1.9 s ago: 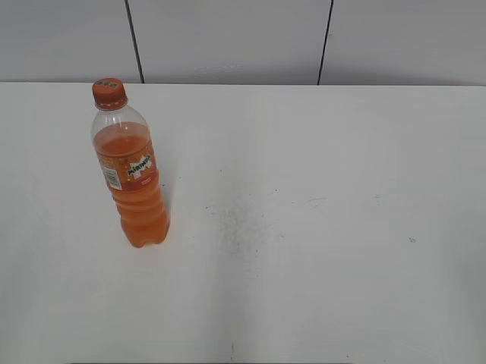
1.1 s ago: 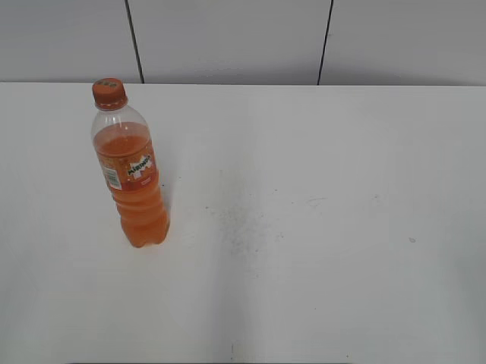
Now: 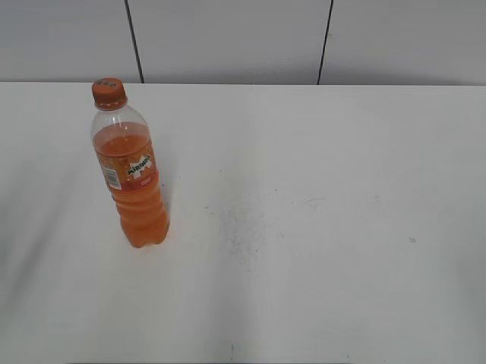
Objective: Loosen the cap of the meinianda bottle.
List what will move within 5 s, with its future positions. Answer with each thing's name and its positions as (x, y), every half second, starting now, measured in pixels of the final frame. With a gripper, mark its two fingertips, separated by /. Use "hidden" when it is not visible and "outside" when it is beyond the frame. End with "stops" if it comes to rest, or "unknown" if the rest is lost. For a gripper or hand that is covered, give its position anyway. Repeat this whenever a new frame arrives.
orange Mirinda soda bottle: (131, 165) (131, 165) (131, 165) (131, 165) (131, 165) (131, 165) (131, 164) (132, 164) (157, 152) (220, 124) (246, 143)
robot's left gripper: outside outside/(11, 120) (25, 161)/(54, 183) (71, 195)/(82, 233) (98, 181)/(99, 218) (140, 194)/(137, 226) (150, 199)/(147, 231) (157, 201)/(155, 226) (174, 200)/(173, 222) (241, 161)/(243, 184) (260, 175)/(262, 197)

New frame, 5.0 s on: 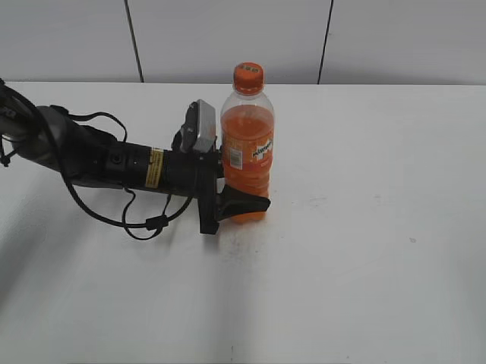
robot's right gripper: outside outside outside outside outside outside (442, 30)/(484, 40) (335, 22)/(380, 38) (244, 35)/(289, 50) (218, 71)/(263, 80) (223, 86)/(266, 92)

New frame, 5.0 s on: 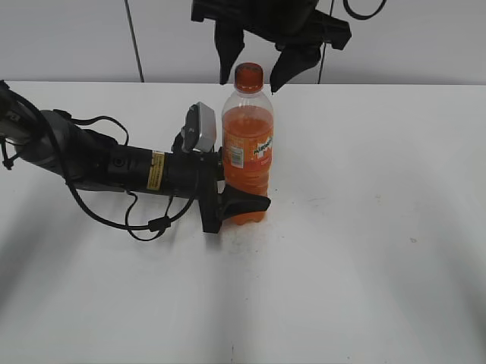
robot's right gripper: (224, 86)/(266, 92) (228, 79)/(262, 84) (228, 79)/(259, 84) (233, 80)/(256, 84) (233, 82)/(256, 82) (235, 84)/(252, 77) (236, 87)/(246, 74) (240, 86)/(241, 71) (244, 87)/(239, 72) (250, 87)/(244, 70) (247, 93)/(244, 67)

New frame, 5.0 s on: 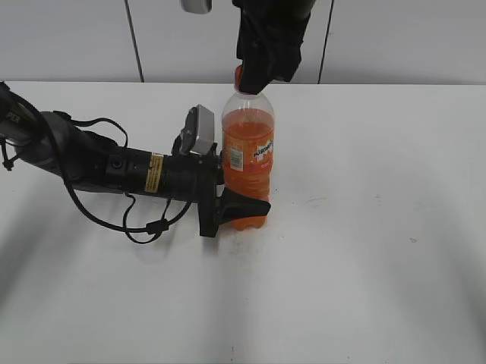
robot's right gripper: (247, 93)/(244, 67) (219, 81)/(239, 62) (229, 62)/(265, 60) (231, 60)/(267, 61) (224, 82)/(259, 82) (226, 84)/(256, 84) (227, 85)/(255, 84) (227, 85)/(255, 84) (234, 95)/(259, 93) (236, 93)/(261, 91) (233, 97)/(263, 95)

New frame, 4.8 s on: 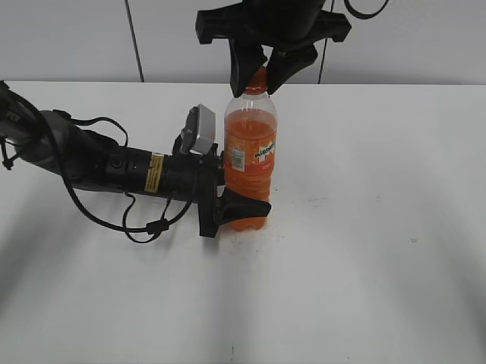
orange Mirinda soda bottle: (251, 149) (251, 149) (250, 149) (247, 148) (246, 147) (246, 147) (246, 147) (240, 150) stops
robot's right gripper: (236, 97)/(261, 95) (228, 97)/(266, 95) (225, 84)/(263, 82) (230, 83)/(263, 81) (232, 83)/(261, 81) (231, 90)/(259, 87) (235, 90)/(256, 87) (226, 101)/(233, 86) (238, 103)/(231, 84) (244, 100)/(229, 82) (242, 100)/(229, 82)

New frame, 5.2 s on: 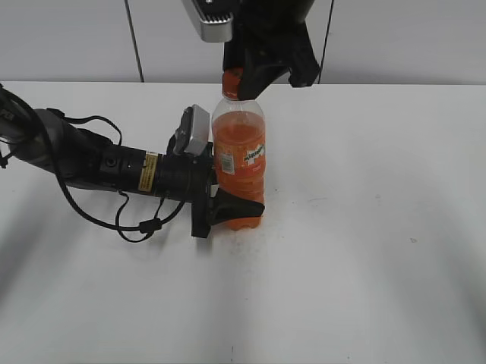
robot's right gripper: (241, 101)/(229, 81) (231, 102)/(221, 71) (211, 79)/(236, 64) (211, 64)/(251, 68) (219, 70)/(258, 74) (220, 76)/(259, 79) (221, 79)/(256, 81) (221, 86)/(251, 88) (225, 88)/(248, 88) (230, 95)/(239, 81) (237, 99)/(233, 80)

